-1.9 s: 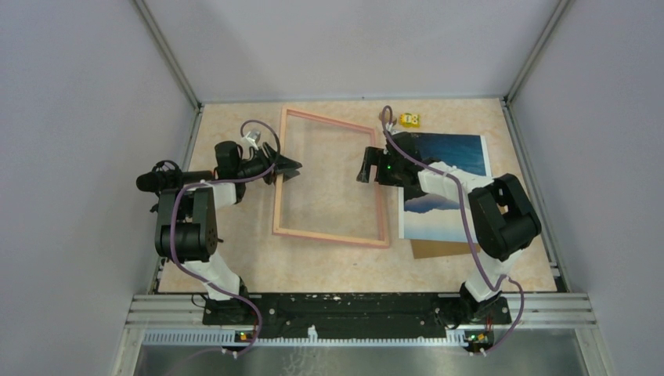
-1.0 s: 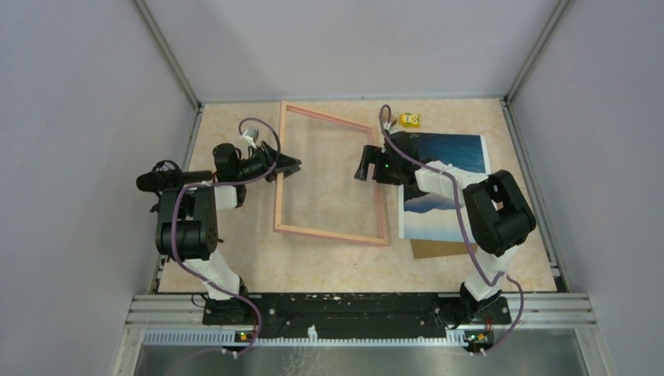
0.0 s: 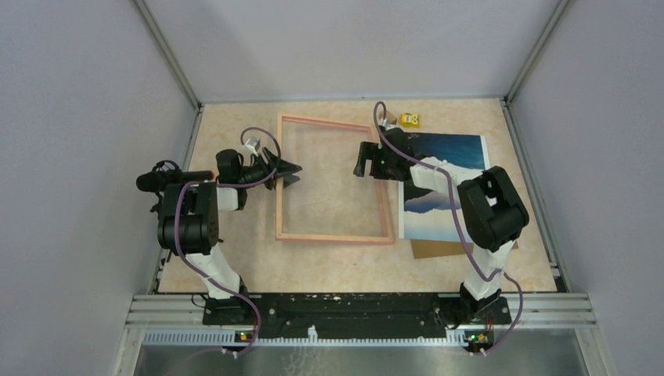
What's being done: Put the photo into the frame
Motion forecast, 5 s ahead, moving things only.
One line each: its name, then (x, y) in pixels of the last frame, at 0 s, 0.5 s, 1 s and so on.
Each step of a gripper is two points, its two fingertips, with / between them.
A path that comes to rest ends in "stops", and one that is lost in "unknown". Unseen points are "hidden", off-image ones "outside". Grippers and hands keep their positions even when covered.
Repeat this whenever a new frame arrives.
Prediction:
robot's left gripper: (300, 177)/(302, 167) (300, 180)/(301, 170) (299, 180)/(301, 170) (299, 181)/(302, 171) (299, 174)/(299, 166) (298, 172)/(298, 165) (297, 173)/(297, 165) (297, 174)/(297, 166) (291, 185)/(298, 169) (279, 195)/(293, 178) (270, 173)/(296, 166)

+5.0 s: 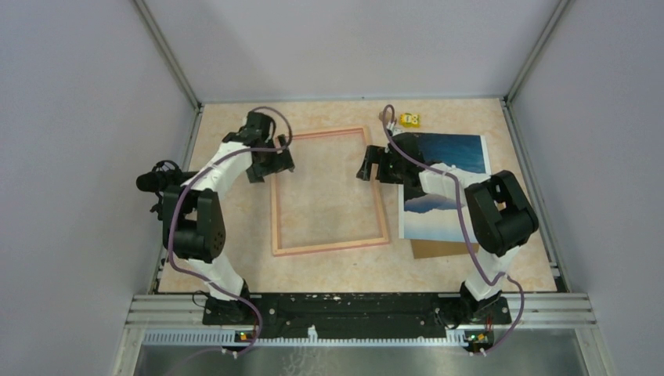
seascape photo: (445, 187) (445, 187) (445, 187) (445, 187) (445, 187) (445, 187) (446, 186) (446, 186) (448, 182) (360, 184) (326, 194)
robot's left gripper: (266, 180)/(292, 170) (314, 133)/(344, 143) (311, 147)/(339, 159) (319, 154)/(347, 163) (372, 223)/(393, 222) (388, 232)/(411, 228) (401, 237)/(419, 228) (409, 232)/(420, 223) (413, 223)/(413, 223) (335, 199)/(335, 199) (275, 225)/(275, 225)
robot's right gripper: (359, 175)/(381, 177) (360, 188)/(383, 190) (382, 194)/(411, 197) (400, 208)/(431, 212) (437, 209)/(461, 225) (431, 206)/(453, 224) (430, 205)/(451, 222) (428, 204)/(449, 221) (430, 208)/(452, 224) (425, 197)/(450, 209) (377, 206)/(397, 214)

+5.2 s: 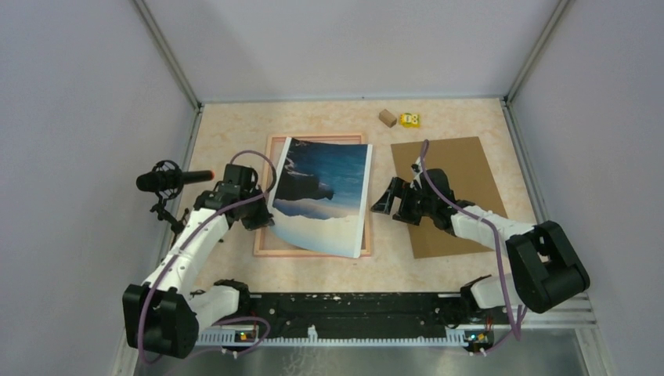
seascape photo: (320, 197) (251, 158) (277, 192) (300, 221) (308, 222) (309, 222) (309, 222) (310, 220) (313, 214) (318, 211) (309, 203)
robot's left gripper: (272, 222)/(272, 222) (227, 146)/(227, 146) (330, 204)/(330, 204) (355, 248)/(355, 248) (353, 229)/(378, 251) (362, 161)/(389, 183) (339, 167)/(366, 188) (334, 159)/(363, 179) (336, 161)/(365, 181) stops
robot's right gripper: (372, 208)/(392, 216) (375, 212)/(395, 219) (396, 212)/(416, 223) (386, 215)/(402, 227) (367, 236)/(380, 244) (363, 261)/(376, 267) (355, 258)/(358, 260) (354, 250)/(354, 250) (362, 231)/(362, 231) (358, 242)/(362, 244) (334, 230)/(342, 234)

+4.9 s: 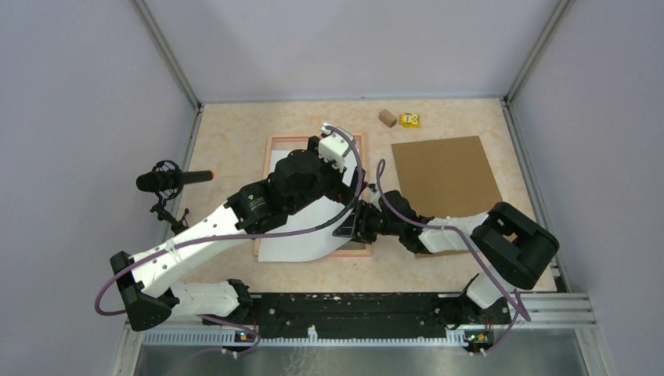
seascape photo: (309, 204) (310, 200) (308, 191) stops
robot's left gripper: (338, 163)/(366, 183) (337, 163)/(366, 183) (337, 163)/(366, 182) (335, 162)/(364, 180) (336, 162)/(364, 181) (332, 162)/(361, 180) (379, 208)/(401, 220) (392, 242)/(416, 245) (403, 231)/(427, 233) (406, 226)/(427, 221) (411, 218)/(430, 210)
robot's right gripper: (334, 232)/(342, 235) (335, 225)/(336, 226) (334, 214)/(334, 214) (330, 210)/(330, 210) (331, 209)/(351, 215) (403, 203)/(428, 214) (452, 205)/(475, 225) (480, 195)/(500, 217) (486, 185)/(509, 202) (483, 183)/(506, 201) (477, 179)/(500, 195)

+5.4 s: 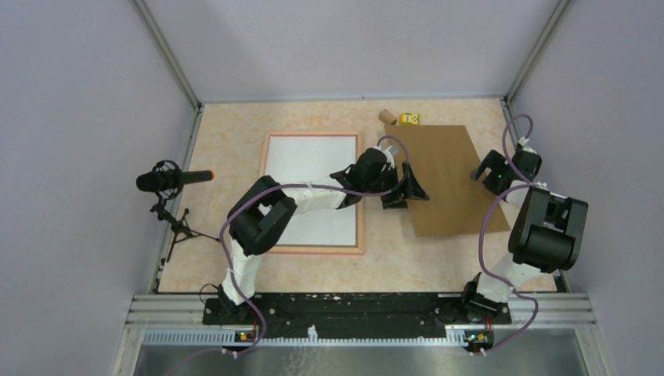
brown backing board: (444, 180) (443, 170) (441, 167) (441, 165) (438, 167) (418, 170) (410, 183) (415, 187) (419, 192) (427, 204) (430, 209)
robot's left gripper: (411, 206)/(429, 198) (418, 188)/(426, 184) (415, 185)/(417, 184) (417, 181)/(417, 181) (414, 178)/(414, 178) (391, 175)/(392, 175) (389, 170)/(389, 170) (395, 182)/(395, 182) (403, 189)/(403, 189) (412, 203)/(412, 203) (418, 206)/(418, 206)
robot's right gripper: (471, 176)/(492, 190) (465, 174)/(485, 188) (464, 173)/(483, 187) (463, 173)/(482, 186) (461, 181)/(482, 197) (458, 189)/(479, 206) (457, 186)/(477, 202) (450, 180)/(467, 198) (437, 154)/(452, 173) (450, 134)/(475, 152) (447, 161)/(470, 171)

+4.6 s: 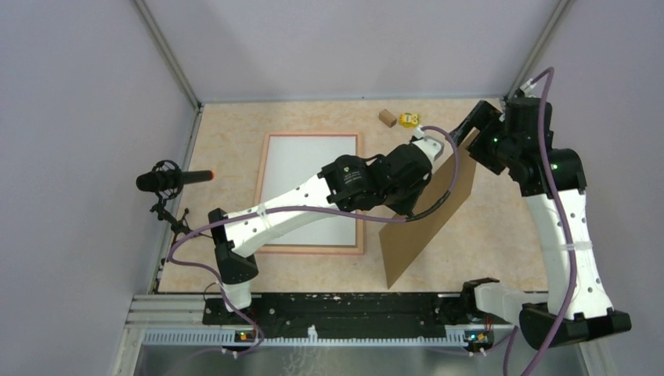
brown backing board: (427, 206) (430, 210) (433, 214) (442, 220) (452, 221) (472, 196) (367, 154) (344, 162) (322, 170) (316, 179) (313, 184)
robot's left gripper: (413, 203)/(413, 203) (418, 206)/(418, 206) (421, 210)/(422, 210) (398, 191)/(427, 218) (273, 141)/(310, 157) (303, 153)/(341, 171) (266, 151)/(307, 161) (268, 151)/(309, 161) (289, 151)/(329, 163) (296, 152)/(333, 164) (296, 151)/(334, 164)
robot's right gripper: (449, 136)/(475, 154) (448, 162)/(470, 172) (458, 165)/(469, 170) (469, 174)/(474, 177) (484, 177)/(484, 177) (484, 155)/(484, 155) (401, 112)/(402, 112) (364, 133)/(364, 133) (352, 136)/(352, 136) (347, 148)/(347, 148) (343, 157)/(343, 157)

